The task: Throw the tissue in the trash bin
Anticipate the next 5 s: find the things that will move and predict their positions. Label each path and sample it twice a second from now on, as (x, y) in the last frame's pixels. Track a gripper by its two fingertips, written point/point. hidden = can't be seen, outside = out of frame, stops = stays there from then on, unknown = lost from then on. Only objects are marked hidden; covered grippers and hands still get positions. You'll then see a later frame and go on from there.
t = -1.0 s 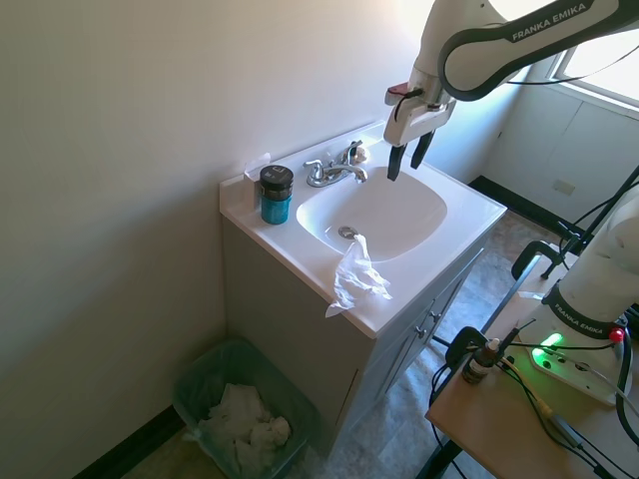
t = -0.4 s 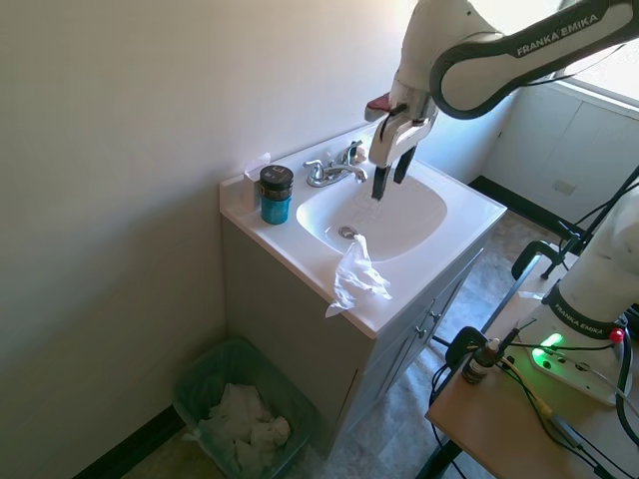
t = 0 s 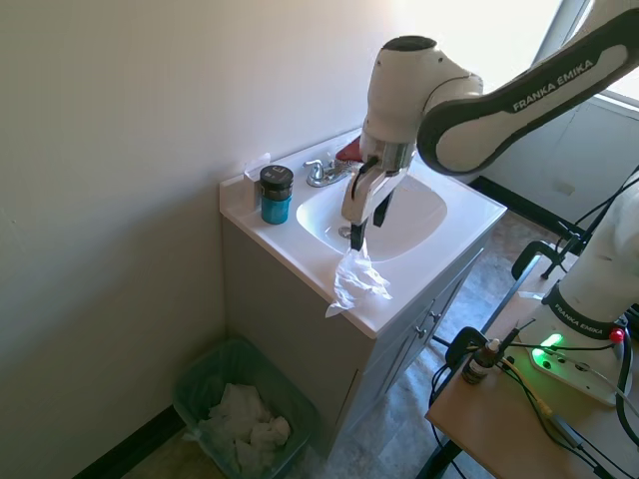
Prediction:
white crumpled tissue: (356, 276) (356, 277) (356, 278) (356, 279) (357, 278) (342, 273) (324, 269) (278, 287) (238, 311) (234, 318) (231, 409)
gripper: (380, 220)/(360, 242) (368, 254)/(348, 277) (365, 264)/(345, 287) (361, 268)/(344, 288) (356, 274)/(346, 284) (352, 274)/(350, 276) (331, 255)/(331, 255) (266, 272)/(266, 272) (235, 299)/(235, 299) (232, 298)/(231, 299) (238, 287)/(223, 302)

